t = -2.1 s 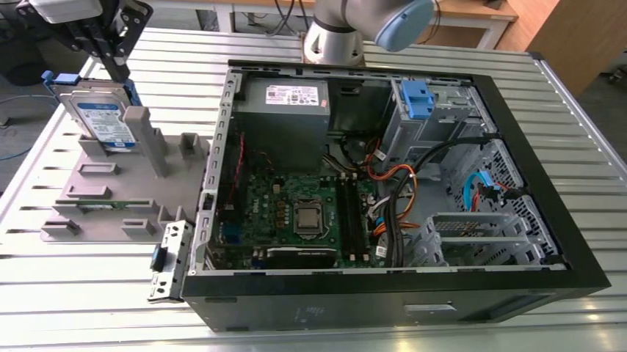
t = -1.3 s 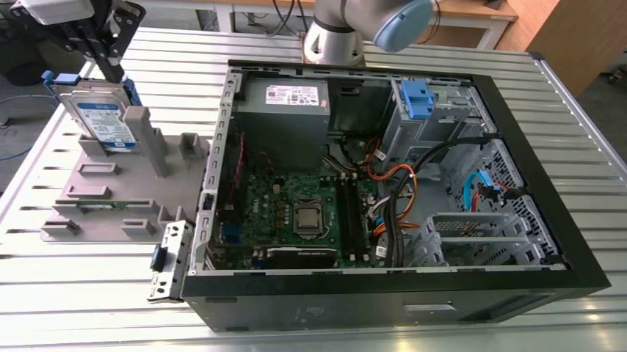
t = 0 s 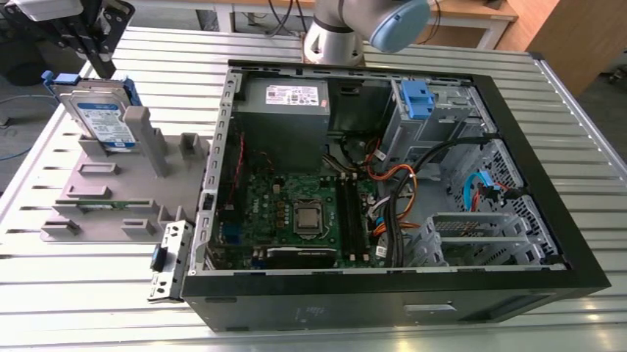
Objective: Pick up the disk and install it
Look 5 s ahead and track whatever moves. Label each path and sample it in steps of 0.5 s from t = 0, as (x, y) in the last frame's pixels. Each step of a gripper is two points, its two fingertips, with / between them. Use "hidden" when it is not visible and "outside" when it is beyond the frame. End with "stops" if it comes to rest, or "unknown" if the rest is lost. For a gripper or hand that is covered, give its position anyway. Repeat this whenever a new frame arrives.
black robot gripper: (105, 77)/(111, 75) (103, 77)/(109, 75) (102, 77)/(108, 75) (101, 77)/(107, 75) (99, 77)/(105, 75) (97, 77)/(103, 75) (96, 76)/(102, 74) (93, 77)/(98, 75) stops

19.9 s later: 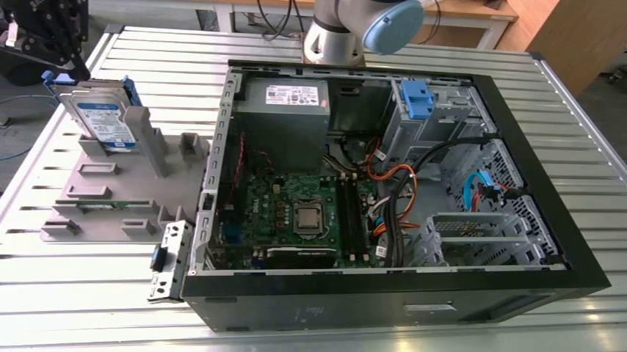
black robot gripper: (84, 81)/(87, 78) (85, 81)/(87, 78) (85, 80)/(87, 77) (85, 80)/(87, 77) (85, 80)/(87, 77) (86, 80)/(88, 77) (86, 80)/(88, 77) (86, 80)/(88, 77) (85, 81)/(89, 76) (80, 85)/(91, 71) (76, 88)/(94, 67)

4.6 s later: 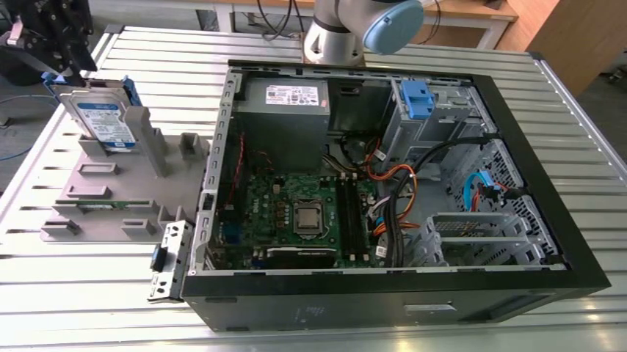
black robot gripper: (79, 86)/(92, 70) (76, 89)/(94, 66) (74, 91)/(95, 64) (75, 92)/(96, 65) (78, 95)/(97, 68) (82, 99)/(99, 72) (86, 104)/(100, 76) (89, 109)/(102, 81) stops

